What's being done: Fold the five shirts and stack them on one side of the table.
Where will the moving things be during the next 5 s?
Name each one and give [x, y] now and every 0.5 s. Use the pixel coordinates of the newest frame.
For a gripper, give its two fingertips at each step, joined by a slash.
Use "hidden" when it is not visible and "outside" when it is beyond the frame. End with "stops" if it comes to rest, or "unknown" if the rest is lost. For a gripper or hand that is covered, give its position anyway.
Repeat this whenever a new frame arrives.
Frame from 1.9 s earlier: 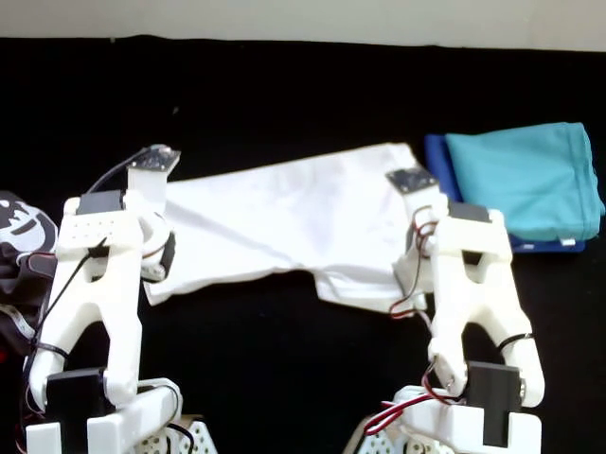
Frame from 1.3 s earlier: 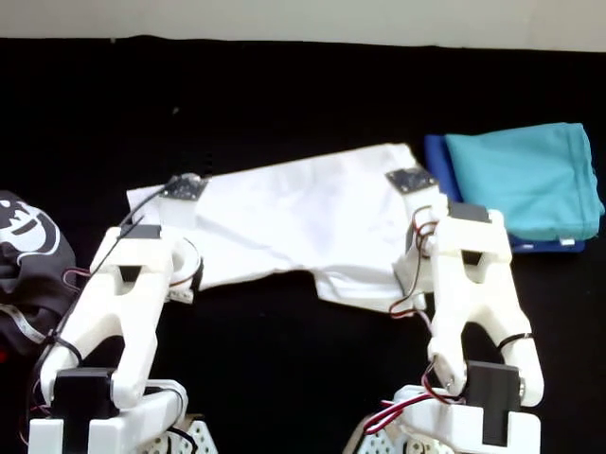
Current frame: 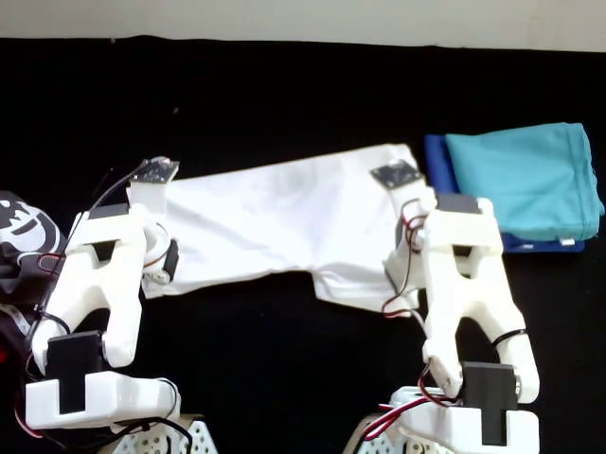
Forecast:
white shirt: [288, 227] [288, 227] [288, 227] [288, 227] [288, 227] [288, 227] [286, 226] [278, 220] [271, 214] stops
right gripper: [398, 283]/[405, 280] [373, 282]/[383, 276] [348, 280]/[360, 272] [323, 279]/[338, 268] [326, 296]/[351, 283] [334, 291]/[346, 285] [344, 271]/[351, 267] [345, 222]/[353, 218] [354, 169]/[362, 166] [360, 168]/[377, 164] [377, 185]/[392, 182]

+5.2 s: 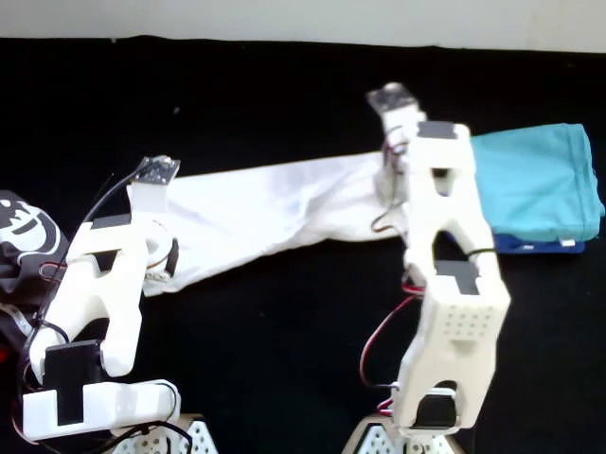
right gripper: [387, 197]/[398, 194] [386, 183]/[396, 180] [330, 217]/[339, 213] [274, 251]/[283, 247] [288, 230]/[297, 226] [312, 204]/[320, 201] [303, 215]/[312, 210] [295, 225]/[304, 220] [293, 220]/[301, 215] [292, 230]/[300, 225] [333, 186]/[342, 183]

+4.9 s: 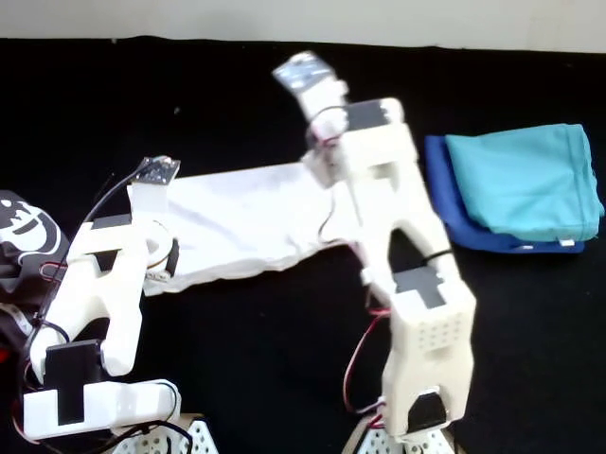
white shirt: [269, 217] [270, 215] [270, 215] [270, 215] [270, 215] [270, 215] [265, 214] [256, 214] [247, 214] [269, 213] [283, 216]
left gripper: [171, 275]/[166, 271] [171, 275]/[166, 271] [171, 275]/[166, 271] [160, 270]/[154, 265] [157, 256]/[148, 248] [167, 251]/[141, 241] [174, 241]/[144, 233] [177, 224]/[158, 218] [180, 207]/[172, 203] [269, 209]/[264, 205] [319, 212]/[313, 207]
right gripper: [326, 184]/[334, 180] [363, 198]/[371, 194] [388, 163]/[396, 160] [404, 204]/[413, 202] [422, 291]/[431, 289] [427, 343]/[436, 341] [424, 356]/[434, 355] [425, 358]/[434, 358] stops

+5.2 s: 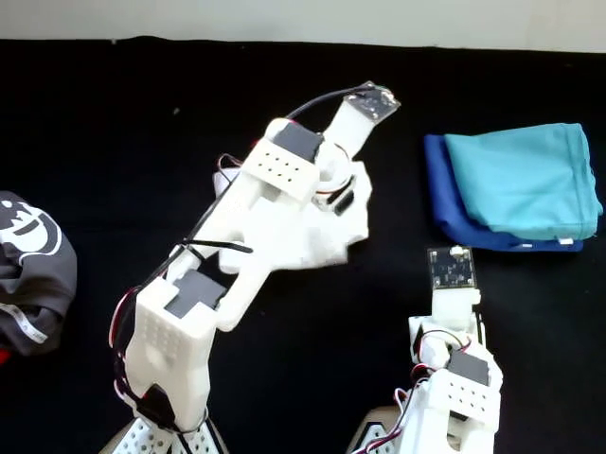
white shirt: [289, 217] [289, 217] [289, 217] [289, 217] [289, 216] [290, 212] [294, 207] [295, 207] [298, 203] [308, 203] [310, 203]
left gripper: [339, 213]/[332, 208] [303, 199]/[293, 193] [339, 217]/[322, 203] [344, 224]/[320, 203] [347, 228]/[321, 205] [341, 219]/[333, 212] [348, 212]/[340, 205] [347, 209]/[339, 202] [350, 199]/[342, 192] [364, 205]/[357, 198] [362, 202]/[354, 195]

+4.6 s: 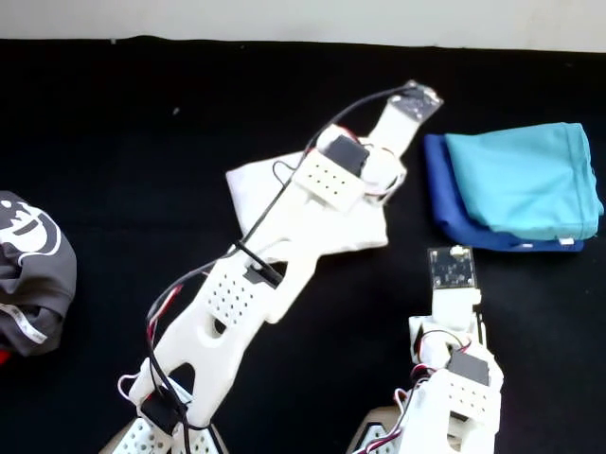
left gripper: [367, 206]/[360, 200] [361, 201]/[353, 194] [354, 196]/[346, 189] [316, 216]/[309, 209] [258, 252]/[250, 245] [271, 260]/[263, 254] [286, 260]/[279, 254] [279, 242]/[271, 237] [255, 213]/[249, 208] [229, 227]/[222, 222] [200, 270]/[193, 265]
right gripper: [425, 361]/[435, 361] [425, 361]/[435, 361] [425, 361]/[435, 361] [425, 361]/[435, 361] [425, 361]/[435, 361] [425, 361]/[435, 361] [425, 361]/[435, 361] [425, 361]/[435, 361] [425, 361]/[435, 361] [428, 356]/[437, 356] [431, 346]/[441, 346]

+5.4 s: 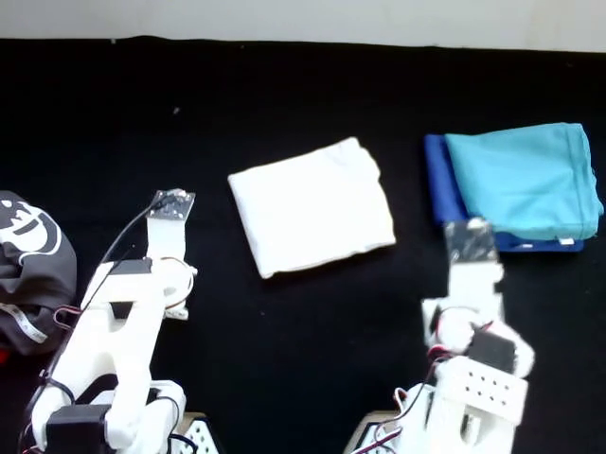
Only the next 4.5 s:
white shirt: [312, 207] [312, 207] [312, 207] [312, 206] [312, 206] [334, 198] [379, 188] [430, 181] [477, 173] [519, 166]
right gripper: [435, 339]/[444, 339] [417, 278]/[429, 276] [370, 206]/[398, 207] [347, 198]/[384, 199] [340, 195]/[364, 196] [362, 182]/[374, 182] [402, 168]/[413, 170] [445, 162]/[457, 164] [488, 155]/[499, 158] [528, 149]/[540, 152]

